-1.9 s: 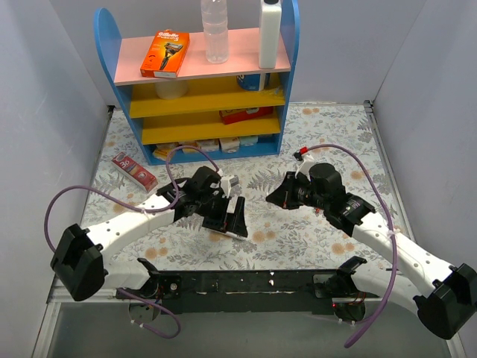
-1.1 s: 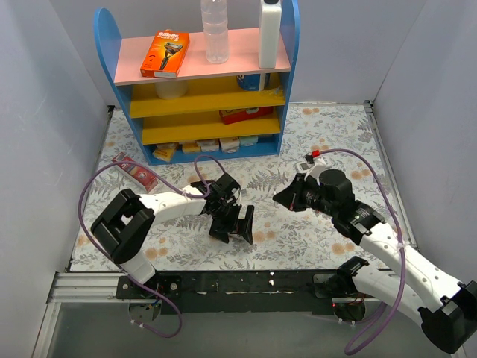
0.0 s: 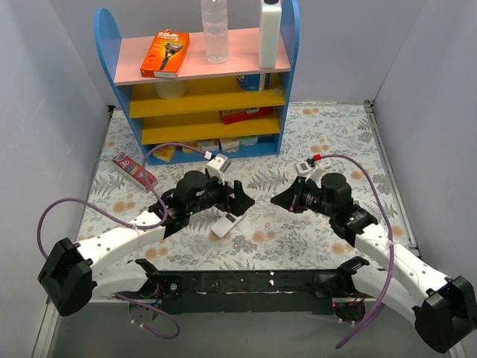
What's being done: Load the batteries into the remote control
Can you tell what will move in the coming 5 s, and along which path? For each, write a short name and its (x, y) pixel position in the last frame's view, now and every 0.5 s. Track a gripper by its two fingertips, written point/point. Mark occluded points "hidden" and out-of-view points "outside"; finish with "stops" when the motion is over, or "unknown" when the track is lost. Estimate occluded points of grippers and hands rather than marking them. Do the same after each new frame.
white battery cover: hidden hidden (253, 197) (251, 197) (252, 195) (255, 190) (256, 187) hidden hidden hidden hidden
robot's left gripper: (234, 190)/(254, 201) (236, 188)/(249, 214) (243, 182)/(254, 212) (250, 183)/(259, 211) (253, 188)/(260, 208) (254, 189)/(259, 205) (250, 192)/(261, 200) (235, 203)/(247, 210) stops
robot's right gripper: (272, 198)/(272, 198) (259, 192)/(259, 192) (254, 192)/(254, 192) (253, 193)/(253, 193) (252, 193)/(252, 193) (253, 190)/(255, 190) (278, 175)/(286, 174) (282, 192)/(291, 190) (278, 195)/(287, 193) (276, 196)/(284, 194) (274, 198)/(282, 197)

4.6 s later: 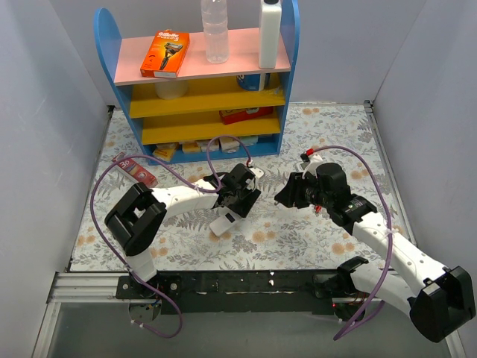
robot's left gripper: (236, 205)/(247, 212) (238, 201)/(249, 209) (236, 205)/(248, 215) (233, 203)/(246, 215) (224, 203)/(241, 222) (233, 212)/(242, 232) (235, 215)/(241, 238) (208, 185)/(230, 201) (169, 185)/(196, 183) (165, 191)/(192, 187) (165, 189)/(192, 185)
robot's right gripper: (276, 196)/(284, 195) (272, 200)/(279, 198) (266, 203)/(272, 202) (267, 208)/(273, 207) (265, 207)/(277, 201) (268, 209)/(280, 201) (270, 211)/(282, 202) (259, 218)/(269, 202) (254, 219)/(262, 202) (251, 221)/(258, 207) (254, 221)/(260, 208)

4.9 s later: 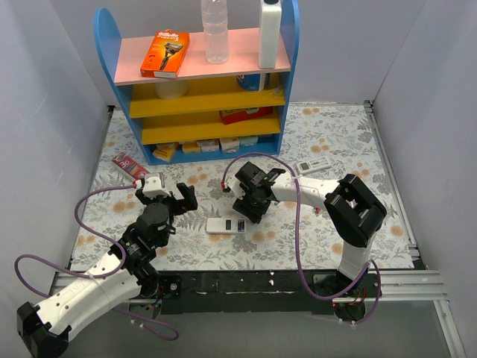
robot's right gripper: (254, 221)/(260, 208) (255, 220)/(260, 209) (249, 227)/(251, 215) (245, 232)/(245, 219) (244, 230)/(244, 218) (244, 231)/(244, 219) (244, 233)/(244, 221) (243, 234)/(244, 222) (241, 235)/(243, 222) stops

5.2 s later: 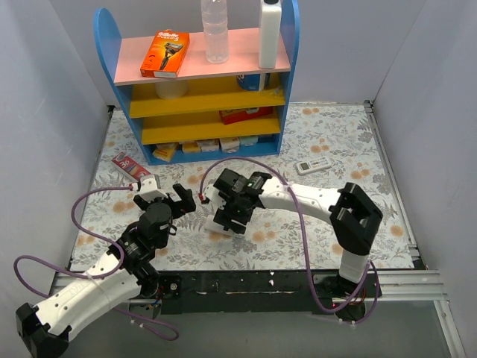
white battery cover: (238, 230) (238, 230) (238, 230) (239, 229) (240, 227) (243, 225) stops
robot's left gripper: (164, 196)/(190, 189) (190, 212)/(216, 206) (199, 219)/(222, 213) (204, 224)/(226, 218) (208, 230)/(227, 224) (211, 233)/(224, 228) (213, 234)/(225, 230) (214, 235)/(224, 231) (215, 238)/(224, 234) stops
robot's right gripper: (236, 231)/(242, 214) (245, 226)/(258, 217) (244, 228)/(258, 223) (245, 227)/(258, 223) (247, 227)/(258, 224) (244, 219)/(254, 217) (245, 218)/(254, 216) (247, 219)/(253, 218) (250, 224)/(254, 224) (248, 225)/(252, 225) (245, 225)/(249, 223)

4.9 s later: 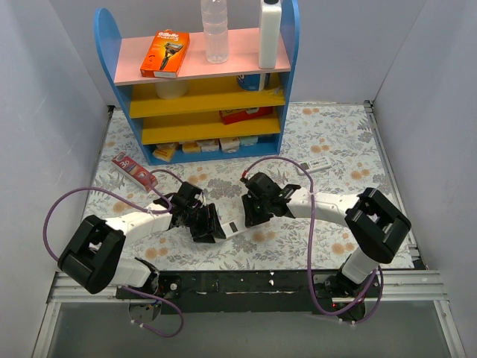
white remote control: (232, 228) (231, 226) (231, 226) (232, 226) (235, 224) (238, 221) (242, 218) stops
white battery cover: (244, 223) (244, 225) (244, 225) (244, 227) (246, 224) (247, 216) (248, 209) stops
robot's left gripper: (215, 241)/(225, 237) (207, 227)/(226, 221) (206, 224)/(230, 213) (219, 235)/(242, 221) (229, 220)/(246, 209) (238, 207)/(253, 198) (233, 200)/(244, 195) (209, 193)/(232, 184) (195, 175)/(221, 164) (173, 170)/(198, 158) (164, 171)/(187, 158)
robot's right gripper: (245, 225)/(249, 223) (249, 212)/(263, 209) (288, 187)/(312, 188) (309, 196)/(334, 197) (314, 202)/(339, 204) (316, 203)/(341, 205) (317, 202)/(341, 204) (320, 199)/(345, 203) (327, 196)/(352, 202) (329, 195)/(355, 201) (329, 189)/(356, 192)

